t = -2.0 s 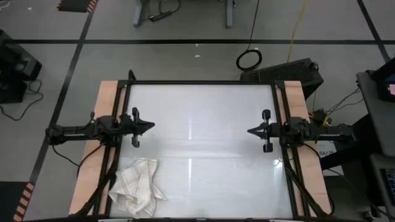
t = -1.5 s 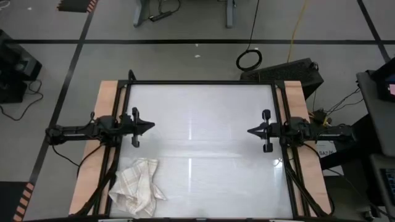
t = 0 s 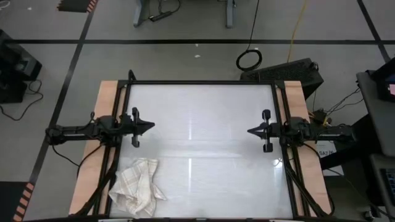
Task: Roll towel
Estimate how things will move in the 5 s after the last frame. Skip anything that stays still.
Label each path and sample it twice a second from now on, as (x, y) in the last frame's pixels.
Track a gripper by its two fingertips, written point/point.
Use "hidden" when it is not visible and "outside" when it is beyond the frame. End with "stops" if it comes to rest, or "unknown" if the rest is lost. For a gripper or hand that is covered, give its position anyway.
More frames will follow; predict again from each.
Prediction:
robot's left gripper: (155, 125)/(155, 126) (155, 125)/(155, 126) (155, 125)/(155, 126) (155, 124)/(155, 125) (154, 123)/(154, 124) (148, 118)/(148, 118) (140, 105)/(140, 105) (156, 113)/(156, 114) (161, 118)/(161, 119) (163, 122)/(163, 123) (153, 141)/(153, 142)
robot's right gripper: (247, 131)/(247, 131) (247, 131)/(247, 131) (247, 131)/(247, 131) (247, 131)/(247, 131) (247, 131)/(247, 131) (247, 131)/(247, 131) (247, 129)/(247, 129) (250, 126)/(250, 126) (261, 113)/(261, 113) (249, 112)/(249, 112) (230, 124)/(230, 124)

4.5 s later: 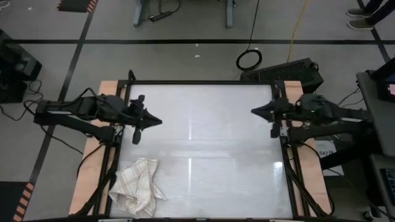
white checked towel: (136, 187) (136, 187) (136, 187) (136, 187) (136, 187) (136, 188) (136, 189) (136, 189) (139, 187) (152, 176) (165, 165)
robot's left gripper: (163, 122)/(163, 123) (153, 141)/(153, 142) (145, 153)/(149, 163) (143, 159)/(148, 169) (152, 163)/(153, 166) (151, 156)/(152, 157) (150, 154)/(149, 165) (148, 164)/(147, 170) (149, 164)/(149, 164) (155, 156)/(155, 156) (169, 138)/(169, 138)
robot's right gripper: (249, 112)/(249, 112) (230, 124)/(230, 124) (221, 138)/(221, 138) (216, 146)/(216, 146) (217, 153)/(217, 153) (216, 153)/(216, 153) (216, 153)/(216, 153) (218, 156)/(218, 156) (218, 156)/(218, 156) (216, 156)/(216, 156) (207, 152)/(207, 148)

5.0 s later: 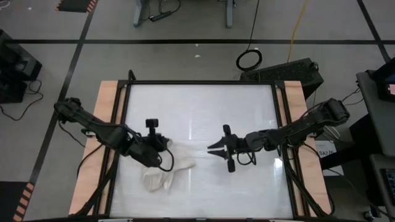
white checked towel: (165, 165) (169, 162) (173, 159) (177, 155) (187, 159) (197, 162) (196, 162) (187, 165) (185, 166) (187, 163) (192, 159)
robot's left gripper: (169, 138)/(169, 138) (182, 126)/(182, 126) (185, 126)/(185, 126) (186, 129)/(186, 129) (182, 133)/(182, 133) (194, 135)/(194, 135) (182, 131)/(182, 131) (164, 141)/(164, 141) stops
robot's right gripper: (207, 152)/(207, 148) (193, 155)/(194, 142) (180, 151)/(183, 142) (180, 145)/(181, 144) (192, 156)/(192, 155) (211, 146)/(211, 137) (213, 169)/(212, 158) (201, 163)/(199, 154) (186, 162)/(185, 151) (186, 153)/(186, 150) (190, 150)/(190, 149)

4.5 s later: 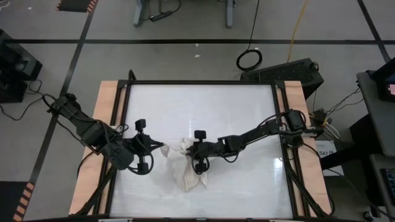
white checked towel: (187, 163) (192, 159) (198, 154) (205, 151) (215, 149) (216, 148) (216, 149) (216, 149) (216, 148) (216, 148) (216, 152)
robot's left gripper: (164, 144)/(164, 144) (164, 144)/(164, 144) (165, 144)/(165, 144) (181, 155)/(181, 155) (199, 159)/(199, 159) (200, 161)/(200, 161) (191, 169)/(191, 169) (190, 171)/(190, 171) (190, 170)/(190, 170) (191, 169)/(191, 169) (193, 158)/(193, 158)
robot's right gripper: (186, 153)/(186, 150) (190, 150)/(190, 149) (203, 144)/(203, 143) (212, 131)/(212, 130) (217, 149)/(217, 147) (221, 155)/(222, 146) (203, 157)/(204, 149) (205, 158)/(204, 151) (206, 152)/(206, 149) (206, 150)/(206, 150) (210, 150)/(210, 150)

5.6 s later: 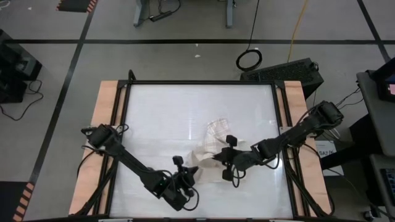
robot's left gripper: (199, 166)/(199, 166) (202, 157)/(202, 157) (202, 155)/(202, 155) (202, 156)/(202, 156) (202, 156)/(202, 156) (201, 158)/(201, 158) (201, 159)/(201, 159) (193, 162)/(193, 162) (193, 164)/(193, 164) stops
robot's right gripper: (212, 157)/(212, 157) (214, 161)/(214, 161) (214, 164)/(215, 161) (213, 167)/(213, 159) (208, 164)/(210, 154) (206, 168)/(207, 159) (206, 161)/(206, 160) (206, 158)/(206, 158) (205, 162)/(205, 162) (203, 167)/(203, 166) (201, 168)/(202, 163)

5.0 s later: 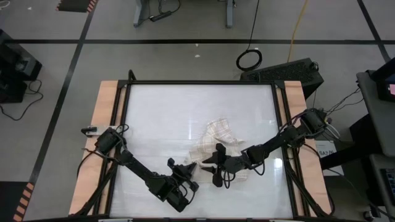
robot's left gripper: (196, 163)/(196, 163) (196, 162)/(196, 162) (196, 162)/(196, 162) (196, 162)/(196, 162) (196, 162)/(196, 162) (196, 162)/(196, 162) (190, 163)/(193, 168) (198, 162)/(199, 172) (204, 159)/(203, 169) (206, 161)/(205, 167) (205, 160)/(205, 160)
robot's right gripper: (201, 168)/(202, 163) (198, 163)/(199, 157) (198, 163)/(199, 157) (197, 164)/(199, 156) (195, 165)/(196, 157) (195, 162)/(196, 160) (196, 166)/(196, 165) (201, 166)/(201, 166) (205, 170)/(204, 169) stops

